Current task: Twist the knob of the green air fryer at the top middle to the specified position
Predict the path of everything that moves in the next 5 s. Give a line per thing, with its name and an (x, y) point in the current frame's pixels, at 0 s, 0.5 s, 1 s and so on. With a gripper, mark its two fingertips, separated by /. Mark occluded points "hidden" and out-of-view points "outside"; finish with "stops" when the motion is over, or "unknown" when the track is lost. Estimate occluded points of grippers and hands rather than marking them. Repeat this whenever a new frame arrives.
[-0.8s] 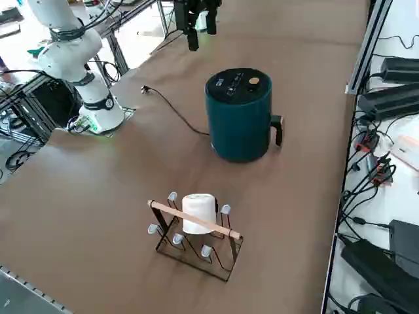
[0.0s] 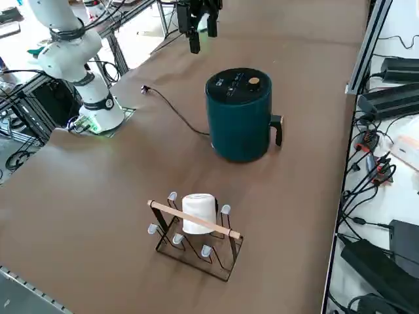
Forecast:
black robot gripper: (195, 52)/(213, 36) (213, 64)/(227, 48) (229, 75)/(240, 60) (241, 85)/(250, 70) (246, 89)/(254, 75) (250, 92)/(256, 77) (252, 91)/(256, 79) (253, 89)/(255, 80) (254, 88)/(253, 80) (256, 87)/(251, 80) (258, 87)/(249, 80)

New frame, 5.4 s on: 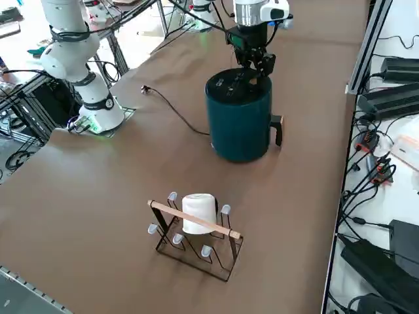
black robot gripper: (260, 86)/(247, 80) (259, 83)/(247, 74) (259, 80)/(247, 67) (249, 69)/(245, 55) (231, 51)/(240, 36) (217, 41)/(232, 26) (207, 36)/(226, 21) (201, 35)/(221, 20) (200, 37)/(220, 21) stops

